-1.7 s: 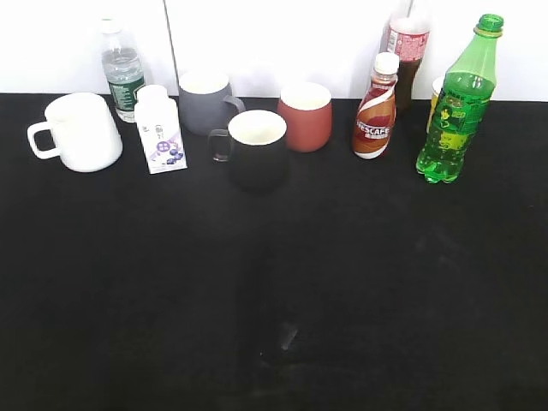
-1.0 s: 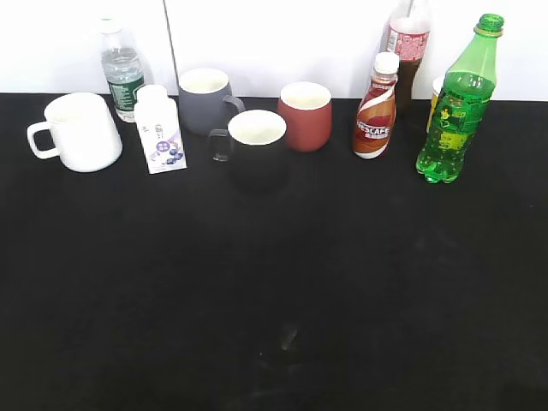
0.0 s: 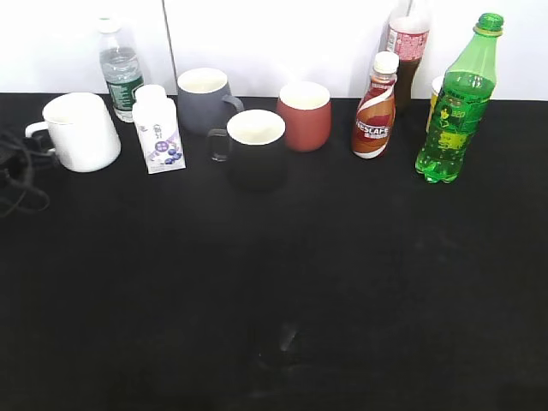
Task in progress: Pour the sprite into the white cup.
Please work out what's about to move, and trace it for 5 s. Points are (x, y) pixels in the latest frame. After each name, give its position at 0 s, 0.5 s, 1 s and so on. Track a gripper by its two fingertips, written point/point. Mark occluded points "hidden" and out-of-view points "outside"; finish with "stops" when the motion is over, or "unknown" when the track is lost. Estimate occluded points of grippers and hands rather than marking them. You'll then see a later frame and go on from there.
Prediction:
white mug: (80, 133) (98, 137) (116, 142) (131, 145) (131, 144) (133, 145) (137, 148) (141, 151) (142, 162) stops
green Sprite bottle: (459, 104) (459, 104) (459, 104) (459, 104) (459, 104) (408, 94) (322, 78) (240, 62) (243, 69) (245, 63) (245, 56)
robot's left gripper: (8, 143)/(43, 141) (36, 133)/(41, 133) (3, 84)/(8, 84) (88, 107)/(92, 109) (88, 107)/(92, 108) (88, 102)/(92, 104) (103, 108)/(107, 109) (104, 109)/(108, 110) (105, 125)/(109, 126) (105, 120)/(109, 121) (106, 119)/(110, 121)
robot's right gripper: outside outside outside (510, 133)/outside (432, 139)/(480, 139) (425, 130)/(454, 130) (385, 89)/(416, 77) (263, 88)/(275, 53) (286, 61)/(292, 25) (293, 45)/(295, 9) (297, 29)/outside

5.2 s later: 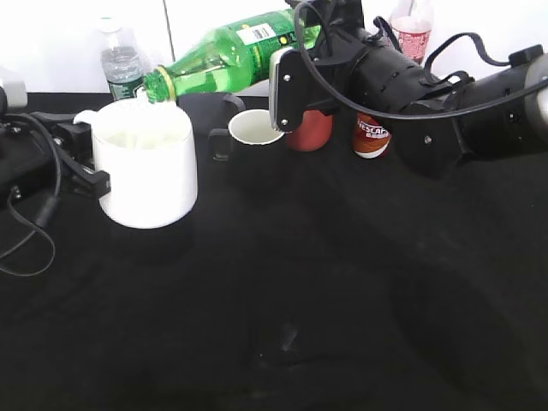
white mug: (143, 163) (143, 163) (143, 164) (77, 124) (68, 121) (79, 128) (85, 131) stops
green Sprite bottle: (245, 53) (246, 48) (247, 44) (294, 34) (314, 34) (318, 36) (341, 32) (441, 76) (442, 100) (438, 103) (438, 103)
robot's left gripper: (106, 120)/(110, 122) (106, 120)/(110, 122) (106, 120)/(110, 122) (66, 92)/(70, 93) (12, 110)/(16, 110) (39, 119)/(56, 119) (18, 135)/(44, 134) (11, 115)/(45, 119) (9, 135)/(42, 140) outside/(11, 204) outside
robot's right gripper: (297, 27)/outside (297, 23)/outside (298, 21)/outside (285, 32)/(313, 13) (283, 56)/(312, 49) (283, 57)/(312, 51) (293, 56)/(322, 50) (438, 107)/(465, 106) (404, 131)/(439, 127) (440, 175)/(483, 170) outside

